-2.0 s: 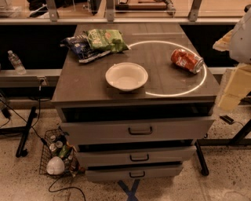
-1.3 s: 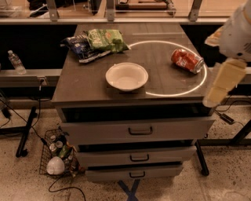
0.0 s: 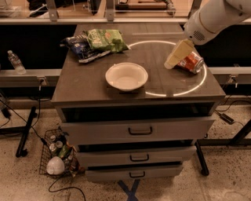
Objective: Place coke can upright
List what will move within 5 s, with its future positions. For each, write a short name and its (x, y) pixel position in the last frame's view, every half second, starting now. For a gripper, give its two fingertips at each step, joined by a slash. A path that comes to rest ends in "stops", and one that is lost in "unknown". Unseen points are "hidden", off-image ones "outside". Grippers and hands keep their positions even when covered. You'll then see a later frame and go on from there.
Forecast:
red coke can: (187, 61) (187, 61) (187, 61) (190, 60) (191, 59) (183, 55) (169, 51) (159, 50) (159, 47) (161, 47) (163, 47)
robot gripper: (167, 67)/(185, 28) (166, 66)/(185, 32) (168, 66)/(185, 38) (175, 65)/(185, 47) (178, 64)/(186, 49) (169, 60)/(177, 44) (157, 56)/(163, 38) (147, 52)/(154, 35) (149, 48)/(155, 32) (151, 47)/(157, 32) (154, 47)/(160, 32)

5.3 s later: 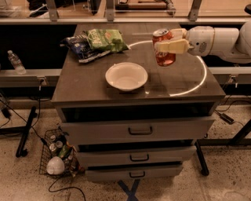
red coke can: (164, 47) (172, 52) (173, 57) (177, 60) (181, 61) (184, 61) (188, 60) (190, 59) (190, 59) (189, 59) (187, 60)
robot gripper: (156, 46)/(161, 33) (163, 52)/(169, 37) (166, 57)/(171, 43) (168, 61)/(173, 47) (170, 62)/(177, 48) (174, 62)/(182, 48) (177, 58)/(186, 46) (179, 57)/(189, 45) (179, 57)/(189, 45) (178, 58)/(188, 45) (176, 60)/(187, 46)

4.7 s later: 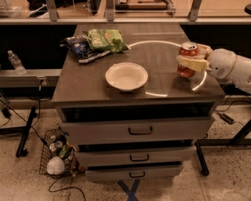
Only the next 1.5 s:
robot gripper: (177, 59)/(188, 46) (177, 63)/(189, 46) (180, 73)/(193, 43) (204, 59)/(227, 28)

